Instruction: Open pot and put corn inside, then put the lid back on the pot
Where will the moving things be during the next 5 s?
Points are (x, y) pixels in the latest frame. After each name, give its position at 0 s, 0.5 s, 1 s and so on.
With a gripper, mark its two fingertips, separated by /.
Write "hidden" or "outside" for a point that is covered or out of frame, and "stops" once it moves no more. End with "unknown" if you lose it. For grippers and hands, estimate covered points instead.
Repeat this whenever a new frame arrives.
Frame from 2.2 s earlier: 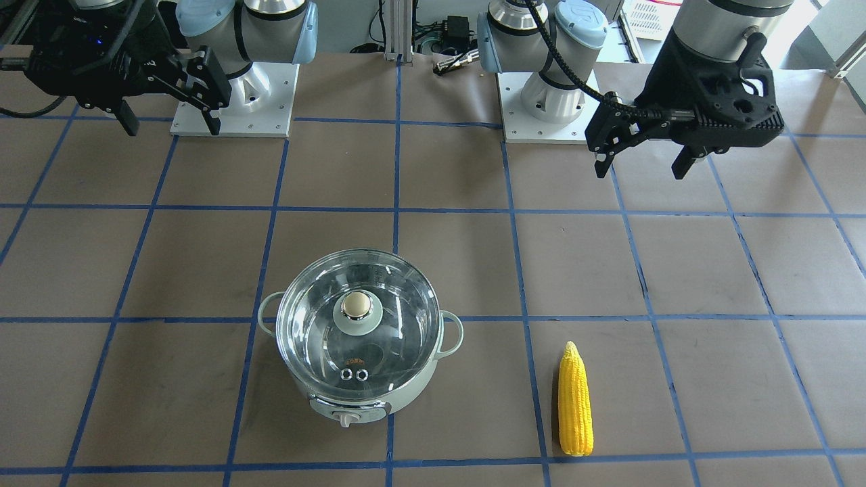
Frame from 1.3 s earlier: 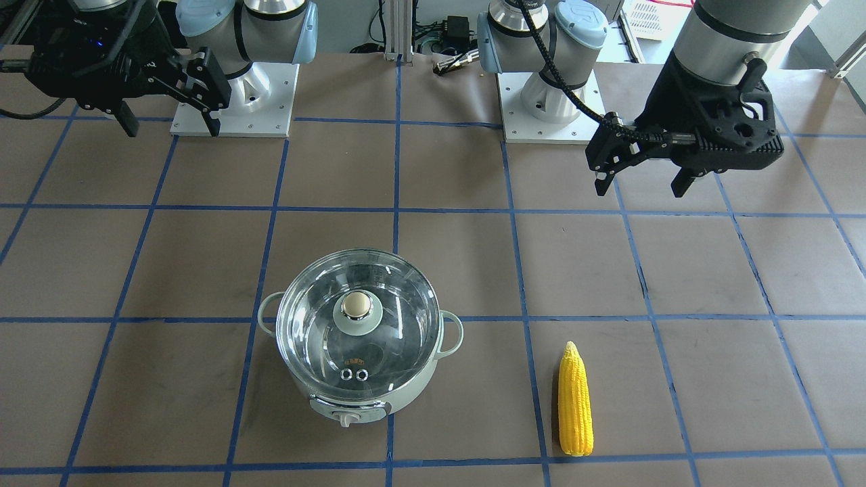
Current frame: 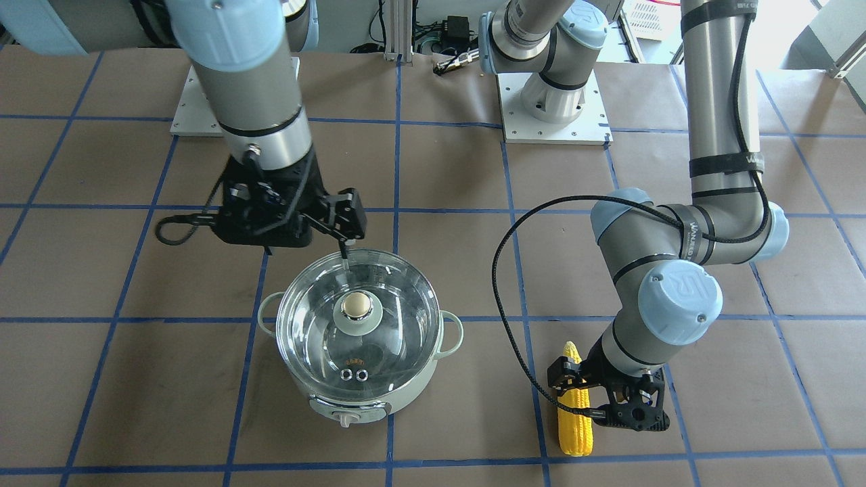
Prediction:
glass pot lid with knob: (357, 322) (359, 323) (361, 324) (355, 312) (330, 269) (285, 233) (227, 201) (175, 173) stops
yellow corn cob: (575, 400) (579, 387) (582, 374) (585, 355) (588, 320) (549, 306) (483, 306) (420, 309) (398, 321) (382, 329) (376, 333)
robot's left gripper: (618, 394)/(563, 390) (604, 413)/(553, 409) (594, 408)/(566, 408) (579, 374)/(575, 374) (582, 334)/(579, 334) (560, 324)/(557, 324) (499, 315)/(496, 315) (424, 311)/(420, 311) (397, 326)/(393, 326) (384, 322)/(381, 321) (388, 322)/(376, 322)
robot's right gripper: (338, 255)/(270, 251) (397, 308)/(334, 305) (391, 322)/(333, 319) (378, 324)/(345, 322) (362, 286)/(326, 284) (297, 195)/(257, 193) (222, 166)/(180, 165) (184, 165)/(143, 165) stops

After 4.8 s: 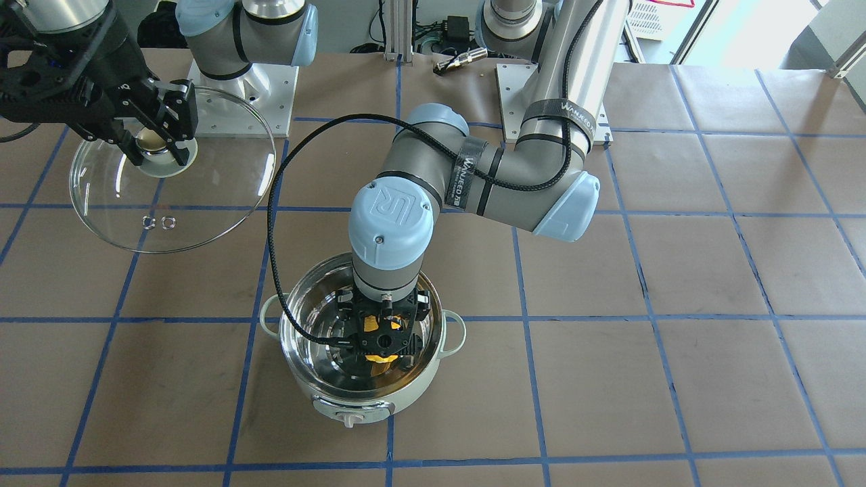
glass pot lid with knob: (173, 170) (171, 170) (170, 170) (172, 172) (238, 215) (304, 259) (341, 293) (361, 316) (361, 321) stops
robot's left gripper: (384, 322)/(380, 322) (401, 320)/(360, 320) (404, 315)/(350, 316) (420, 304)/(358, 302) (530, 306)/(462, 307) (630, 229)/(558, 228) (636, 187)/(565, 182) (647, 186)/(574, 182) stops
robot's right gripper: (182, 162)/(141, 162) (181, 162)/(141, 162) (181, 162)/(140, 162) (178, 162)/(137, 162) (183, 179)/(142, 179) (309, 253)/(271, 251) (371, 299)/(337, 297) (376, 317)/(343, 315) (377, 323)/(345, 322) (375, 329)/(343, 329) (375, 332)/(342, 332)

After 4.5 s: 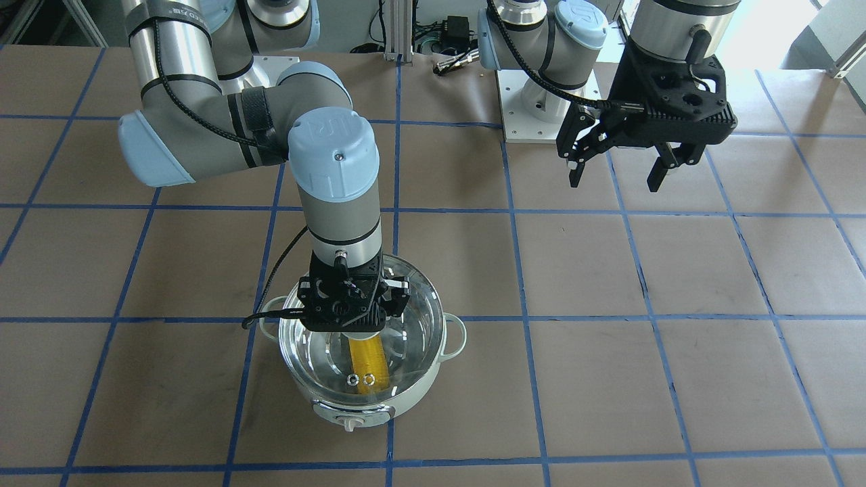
robot's right gripper: (375, 330)/(342, 329) (376, 332)/(342, 332) (388, 327)/(327, 326) (385, 316)/(320, 315) (314, 269)/(242, 264) (250, 149)/(173, 144) (250, 130)/(173, 128) stops

